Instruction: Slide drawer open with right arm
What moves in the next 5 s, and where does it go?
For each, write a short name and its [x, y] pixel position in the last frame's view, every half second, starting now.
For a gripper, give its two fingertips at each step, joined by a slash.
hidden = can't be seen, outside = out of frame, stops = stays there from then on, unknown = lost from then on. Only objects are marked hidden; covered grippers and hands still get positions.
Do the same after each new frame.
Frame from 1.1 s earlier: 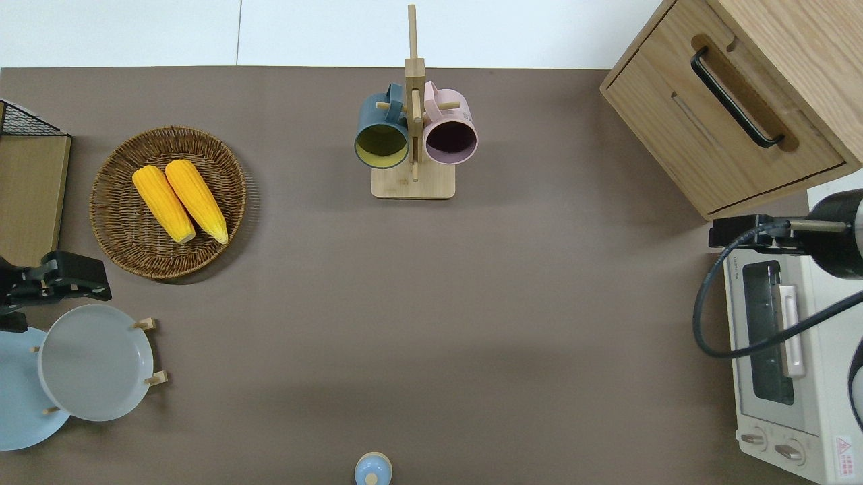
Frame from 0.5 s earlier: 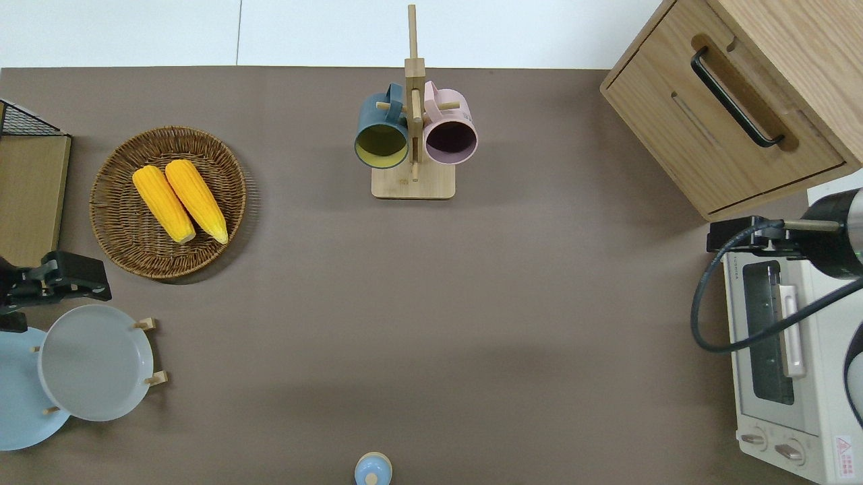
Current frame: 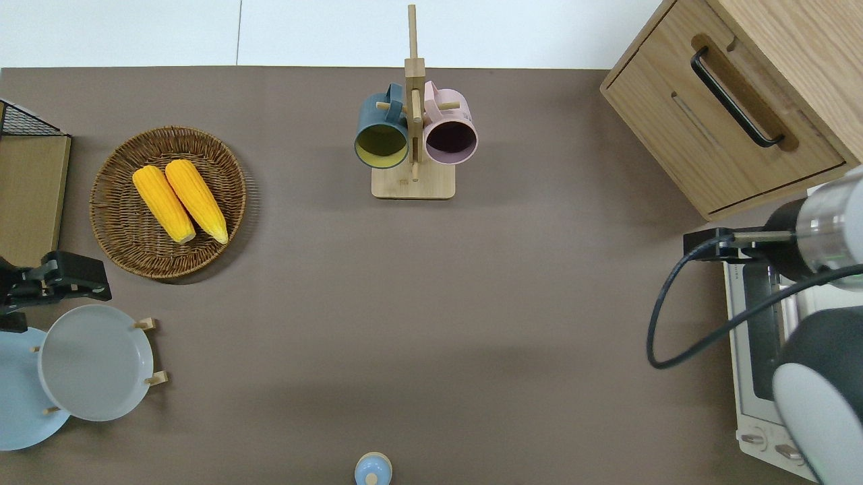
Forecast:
wooden drawer with black handle: [808, 47] [808, 47] [808, 47] [808, 47] [808, 47] [808, 47] [808, 47] [808, 47] [804, 50] [780, 67] [756, 85]
robot's right gripper: [774, 253]/[696, 252] [752, 245]/[672, 260] [753, 212]/[681, 239] [727, 180]/[671, 214] [718, 147]/[676, 184] [741, 107]/[701, 146] [752, 92]/[708, 129] [757, 91]/[725, 112] [749, 96]/[737, 104] [740, 102]/[730, 108] [697, 133]/[689, 139]

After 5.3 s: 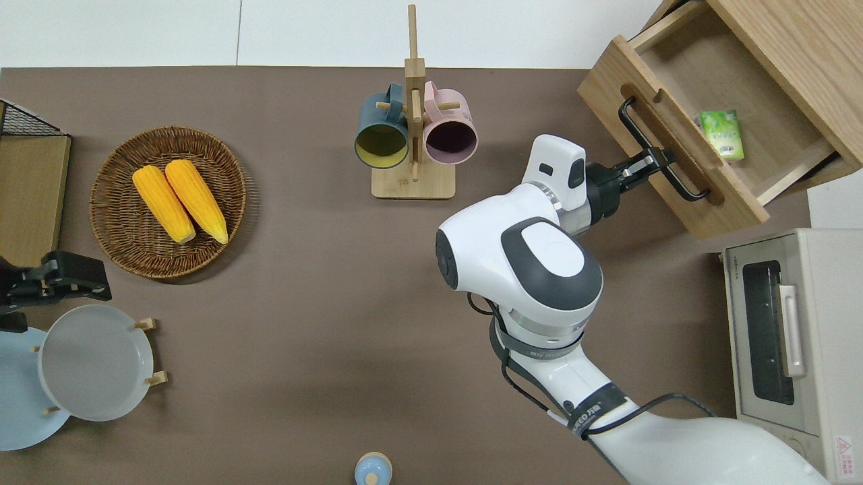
wooden drawer with black handle: [740, 97] [714, 116] [694, 132] [682, 140] [673, 147] stops
small green packet: [720, 136] [693, 156] [672, 172] [660, 182] [651, 189] stops
robot's right gripper: [672, 153]/[664, 158] [641, 178]/[633, 183] [620, 196]/[612, 200] [603, 211]/[595, 215] [603, 214]/[589, 221] [619, 207]/[572, 228] [587, 231]/[544, 252] [591, 256]/[531, 274] [661, 264]/[577, 265] [740, 277]/[658, 266] [787, 270]/[712, 251]

